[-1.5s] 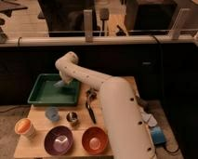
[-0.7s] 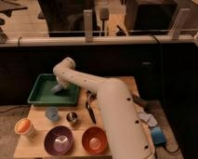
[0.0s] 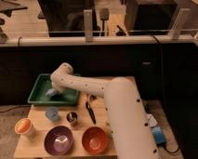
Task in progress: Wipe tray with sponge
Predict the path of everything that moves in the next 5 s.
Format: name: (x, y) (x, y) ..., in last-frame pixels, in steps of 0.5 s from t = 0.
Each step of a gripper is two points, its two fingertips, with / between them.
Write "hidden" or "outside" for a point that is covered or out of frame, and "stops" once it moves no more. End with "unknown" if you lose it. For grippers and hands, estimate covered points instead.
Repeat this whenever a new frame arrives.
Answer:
blue sponge: (53, 93) (60, 92) (67, 91) (74, 91) (67, 91) (60, 92) (55, 93) (58, 97) (62, 97) (65, 93) (62, 91)
green tray: (55, 89) (57, 90) (59, 90) (61, 90) stops
robot's right gripper: (56, 89)/(55, 89) (60, 92)/(59, 91) (72, 91)/(71, 91) (77, 87)/(76, 87) (69, 83)/(68, 83) (60, 85)/(59, 84) (58, 89)/(57, 89) (60, 93)/(59, 93) (65, 94)/(64, 94) (68, 90)/(67, 90) (67, 87)/(67, 86)

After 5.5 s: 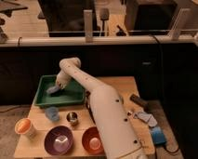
blue sponge: (54, 90) (55, 93) (58, 95) (60, 96) stops
robot's right gripper: (58, 87)/(57, 86) (54, 89)/(53, 89) (61, 91)/(60, 91) (64, 93)/(63, 93) stops

